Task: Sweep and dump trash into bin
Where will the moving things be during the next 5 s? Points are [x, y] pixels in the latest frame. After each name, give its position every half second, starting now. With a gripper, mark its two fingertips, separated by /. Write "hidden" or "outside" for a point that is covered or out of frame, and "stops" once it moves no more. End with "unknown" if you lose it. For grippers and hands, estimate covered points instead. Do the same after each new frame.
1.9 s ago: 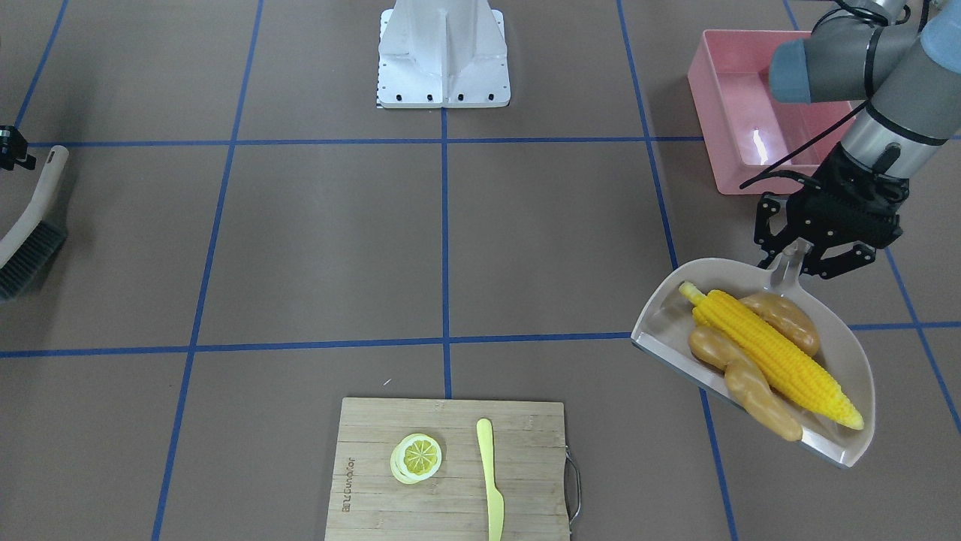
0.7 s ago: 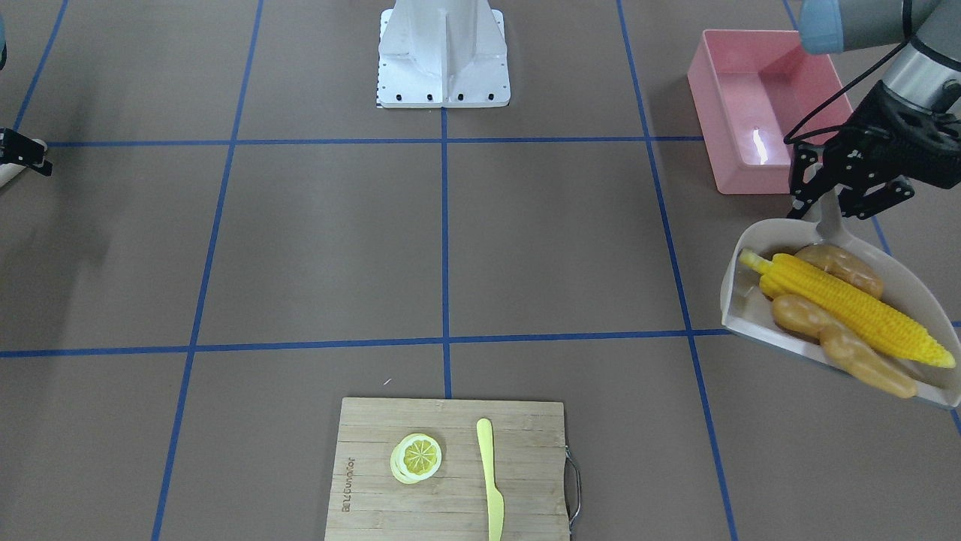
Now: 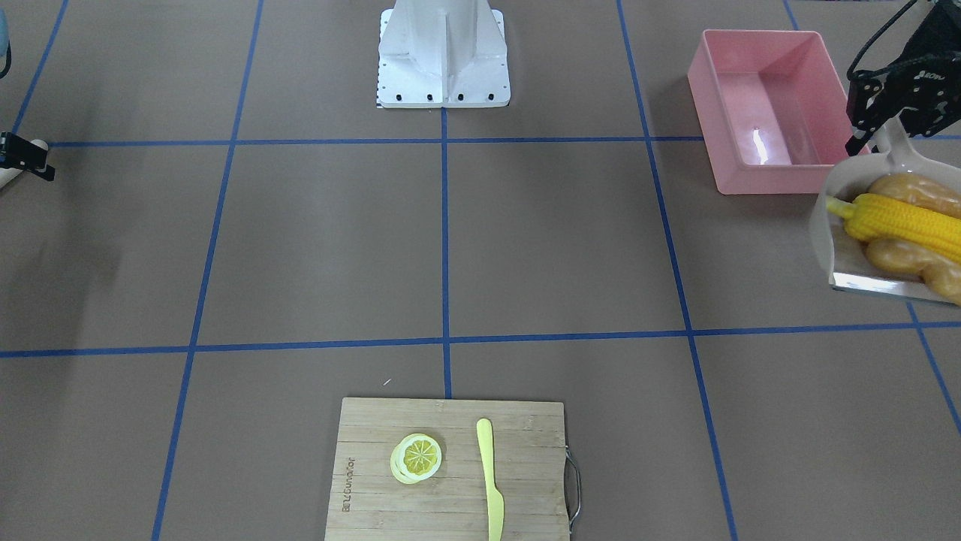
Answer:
white dustpan: [905, 222] [915, 175] [924, 128] [931, 94] [932, 99] [931, 99] [928, 88] [923, 74] [915, 57] [907, 45] [901, 39]
yellow corn cob: [907, 225] [921, 176] [934, 126] [945, 91] [945, 98] [944, 99] [940, 85] [933, 71] [924, 57] [916, 45] [911, 36]
tan ginger root: [917, 266] [932, 214] [946, 161] [956, 123] [956, 129] [954, 128] [950, 114] [942, 100] [927, 86] [913, 73] [902, 62]
brown potato: [916, 198] [929, 147] [942, 96] [952, 60] [953, 70] [952, 73] [949, 62] [943, 50] [932, 35] [924, 23] [918, 14]
robot's left gripper: [886, 138]/[862, 136] [914, 74]/[891, 75] [920, 32]/[898, 33] [925, 27]/[904, 29] [928, 45]/[908, 46] [929, 49]/[910, 49] [923, 36]/[905, 35] [908, 27]/[890, 26] [903, 13]/[885, 11] outside outside
robot's right gripper: [47, 183]/outside outside outside outside outside outside stops

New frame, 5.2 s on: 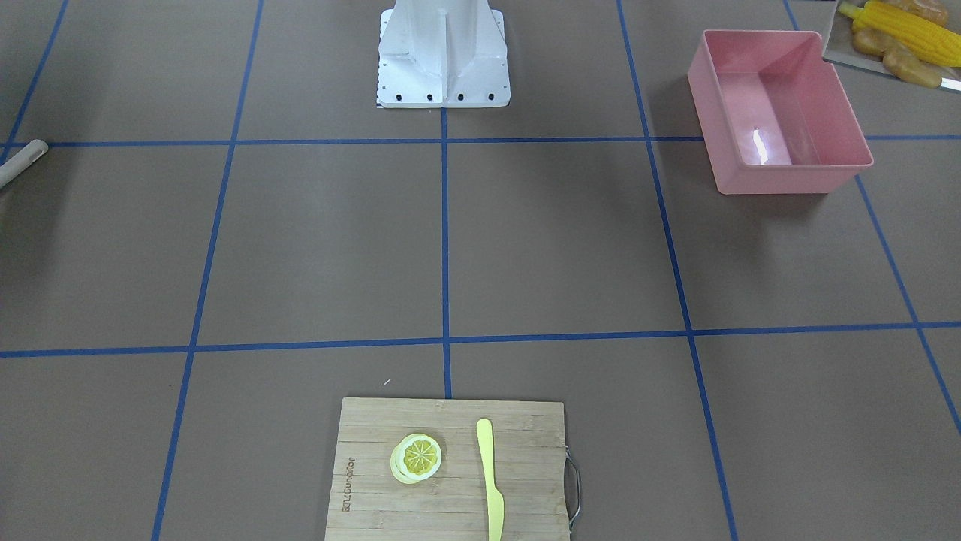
white dustpan: [898, 36] [891, 34] [885, 33] [883, 33] [882, 33] [881, 36] [881, 39] [881, 42] [884, 46] stops
yellow corn cob: [908, 32] [904, 28] [900, 26] [897, 26] [894, 27] [893, 30] [892, 34] [892, 37] [894, 42] [895, 46] [895, 51]
tan ginger root: [896, 57] [885, 50] [875, 45] [869, 45] [863, 45] [861, 49] [859, 53] [858, 58] [860, 64] [861, 68] [863, 73]
brown potato: [916, 10] [913, 8] [911, 6] [908, 6] [906, 6] [905, 9] [905, 12] [904, 15] [904, 20] [904, 24] [904, 30]
robot's left gripper: outside outside outside outside outside outside outside outside outside outside [914, 5]/outside

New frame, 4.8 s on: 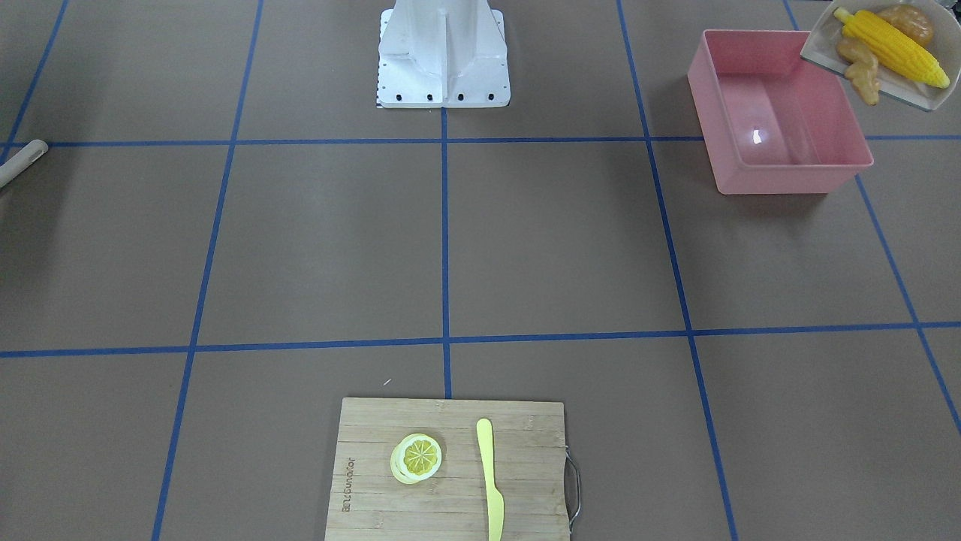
white dustpan: [884, 50] [886, 55] [882, 54] [877, 53] [874, 51] [873, 51] [872, 50] [868, 48] stops
yellow corn cob: [895, 48] [896, 56] [889, 55] [882, 53] [877, 51] [872, 55] [866, 60] [857, 59] [846, 50] [825, 57] [793, 82]
tan ginger root: [862, 69] [865, 79] [857, 78] [849, 75] [846, 75] [826, 101] [804, 131] [791, 149] stops
brown potato: [904, 27] [905, 35] [900, 33] [894, 29] [891, 27] [889, 29] [887, 30] [884, 30] [881, 27] [877, 32] [874, 45]
robot's left gripper: outside [911, 8]/[895, 2] [911, 5]/outside outside outside outside outside outside outside outside outside

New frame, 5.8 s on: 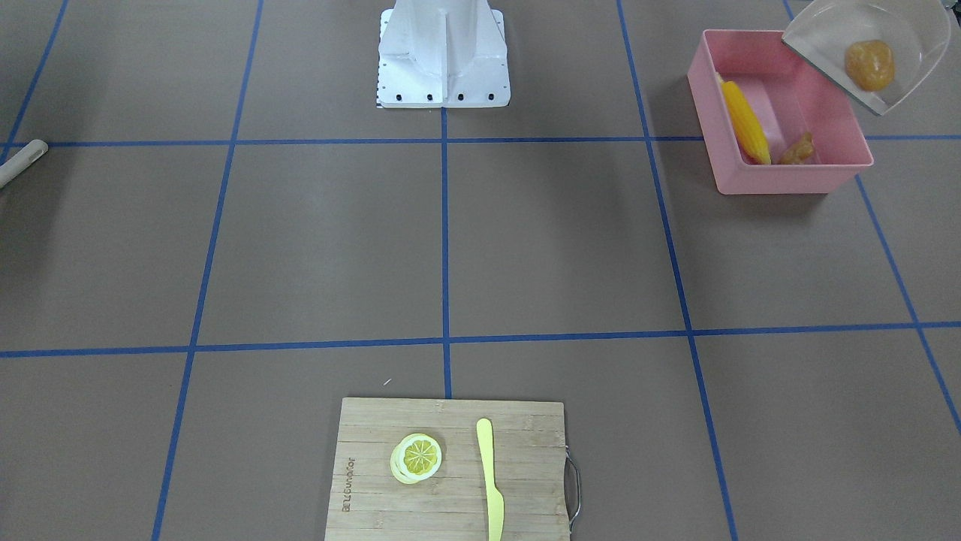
white dustpan: [872, 48] [868, 51] [864, 54] [859, 56] [857, 54] [858, 51] [858, 48] [857, 46] [856, 43] [858, 37] [861, 30]
brown potato: [869, 65] [865, 71] [860, 78] [855, 81] [834, 95] [790, 128] [771, 144] stops

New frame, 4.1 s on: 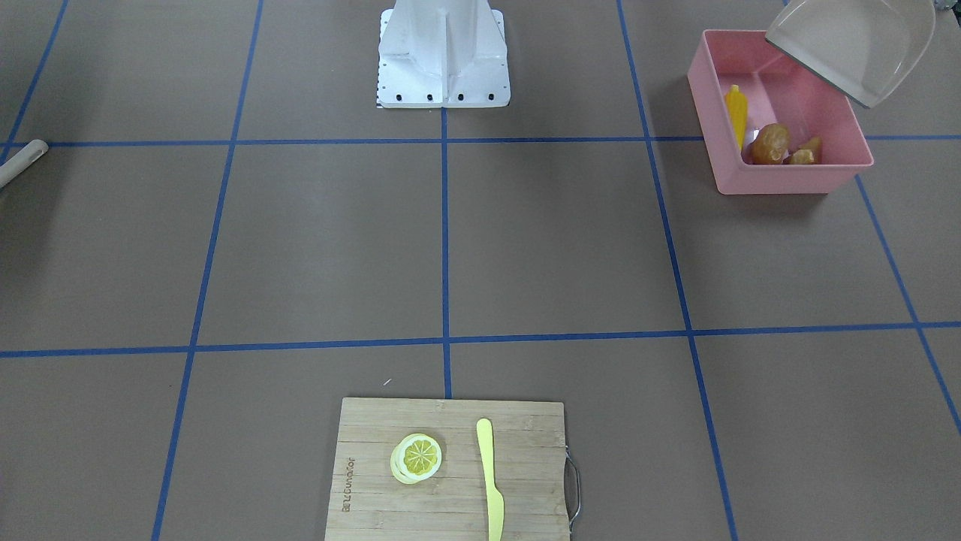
white dustpan: [856, 42] [859, 35] [861, 28] [875, 42] [891, 65] [907, 117] [923, 169] [936, 218] [926, 246] [842, 245] [757, 244]
robot's left gripper: outside outside outside outside outside outside/[939, 8] outside/[940, 69] outside/[949, 131] outside/[948, 152] [895, 173]/[871, 165] [828, 187]/[809, 173]

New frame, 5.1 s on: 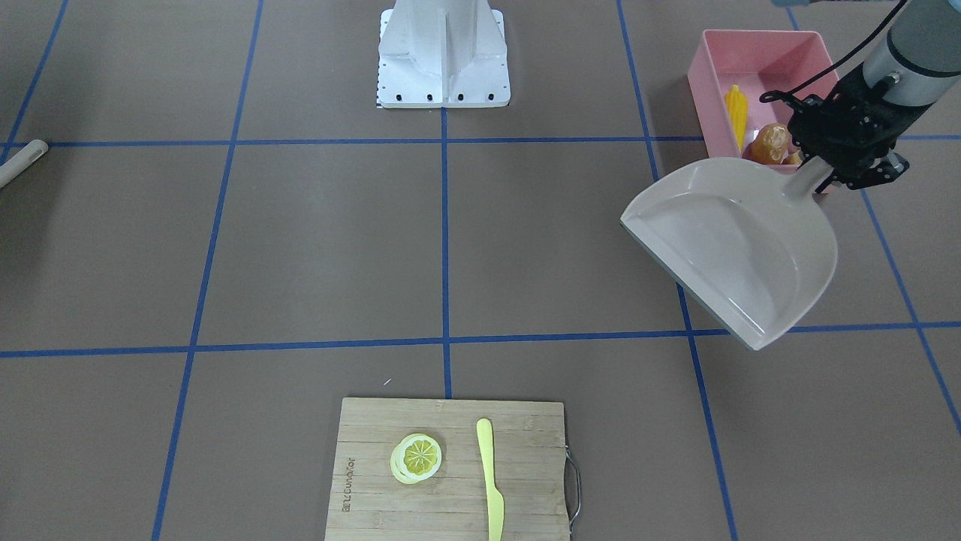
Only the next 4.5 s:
white dustpan: [742, 243] [657, 201] [602, 180] [570, 173] [556, 177] [543, 181] [537, 185] stops
robot's left gripper: [817, 189]/[799, 175] [737, 182]/[727, 165] [680, 179]/[675, 163] [633, 173]/[630, 158] [614, 184]/[611, 170] [612, 186]/[609, 172] [608, 190]/[602, 165] [631, 196]/[618, 153] [696, 216]/[667, 172] [810, 253]/[753, 217]

